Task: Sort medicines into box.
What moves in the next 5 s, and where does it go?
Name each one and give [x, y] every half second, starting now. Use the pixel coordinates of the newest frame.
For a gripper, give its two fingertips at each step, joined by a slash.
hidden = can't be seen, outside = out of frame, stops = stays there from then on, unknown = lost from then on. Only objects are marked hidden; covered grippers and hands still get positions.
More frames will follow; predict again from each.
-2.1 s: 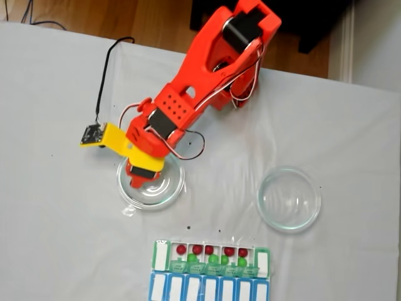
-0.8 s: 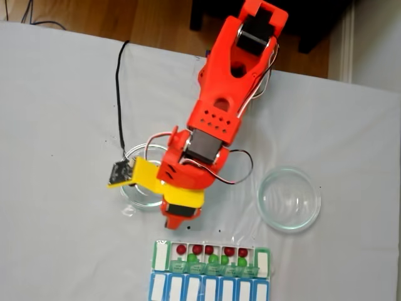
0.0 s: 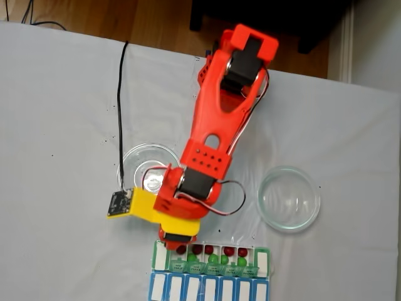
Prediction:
red and yellow gripper: [167, 247]/[174, 249] [173, 253]/[180, 254] [175, 259]/[181, 261] [171, 267]/[178, 270] [170, 271]/[177, 274] [176, 263]/[183, 265] [199, 228]/[206, 230] [219, 197]/[224, 198] [221, 194]/[226, 195] [217, 235]/[222, 236] [241, 266]/[246, 267]

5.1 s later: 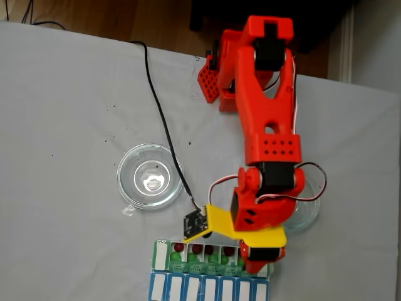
green MON lid: [249, 272] [249, 272] [249, 272] hidden hidden hidden [247, 267] hidden hidden hidden [246, 264]
red and yellow gripper: [247, 272]/[253, 273] [258, 277]/[263, 278] [251, 281]/[256, 282] [247, 278]/[253, 280] [248, 275]/[254, 276] [249, 272]/[254, 273] [249, 270]/[254, 271] [246, 273]/[251, 275] [242, 277]/[248, 278] [235, 276]/[241, 277] [231, 273]/[236, 274]

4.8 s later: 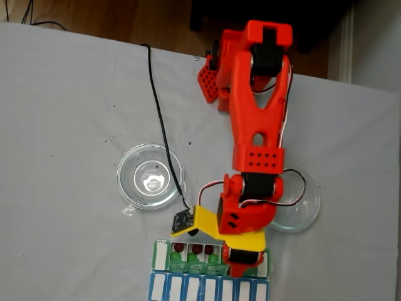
green TUE lid: [231, 270] [230, 269] [230, 267] [229, 264] [229, 262] stops
red and yellow gripper: [231, 275]/[236, 277] [231, 269]/[237, 270] [233, 267]/[238, 268] [235, 267]/[240, 268] [233, 269]/[239, 270] [228, 271]/[233, 272] [228, 262]/[234, 264] [230, 264]/[236, 265] [232, 265]/[237, 267] [232, 266]/[237, 267] [229, 271]/[234, 272]

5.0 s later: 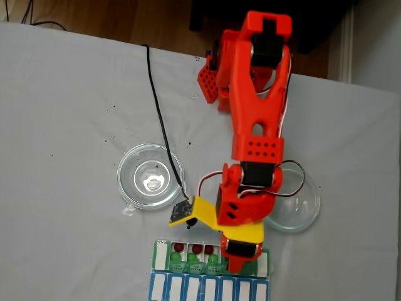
green WED lid: [214, 269] [214, 269] [214, 269] hidden hidden [212, 262] stops
red and yellow gripper: [229, 271]/[234, 272] [209, 273]/[215, 275] [206, 267]/[212, 268] [207, 283]/[214, 284] [208, 279]/[214, 280] [213, 273]/[218, 274] [216, 267]/[221, 268] [218, 263]/[224, 264] [208, 269]/[214, 271] [192, 277]/[198, 279] [194, 270]/[200, 271]

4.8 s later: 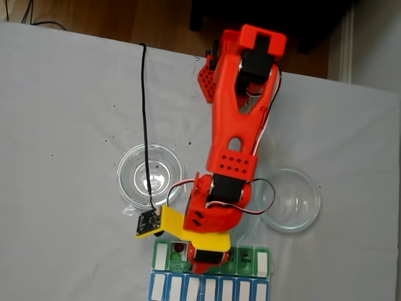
green THU lid: [196, 268] [195, 263] [195, 260] stops
red and yellow gripper: [192, 272]/[198, 273] [197, 267]/[203, 268] [207, 258]/[212, 258] [206, 260]/[211, 261] [195, 275]/[201, 276] [196, 267]/[202, 268] [200, 262]/[205, 263] [203, 259]/[208, 259] [204, 258]/[209, 258] [181, 273]/[187, 275] [165, 281]/[172, 283]

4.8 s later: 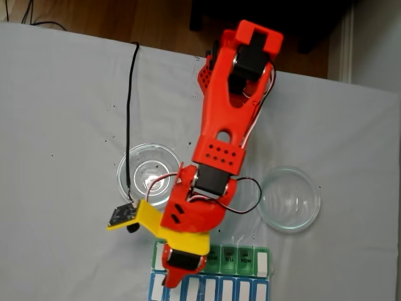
red and yellow gripper: [164, 285]/[170, 287] [167, 275]/[173, 277] [170, 266]/[176, 267] [174, 256]/[179, 257] [176, 259]/[181, 260] [179, 261]/[184, 263] [182, 264]/[187, 265] [182, 264]/[187, 265] [176, 267]/[182, 268] [174, 263]/[179, 264] [177, 252]/[182, 253]

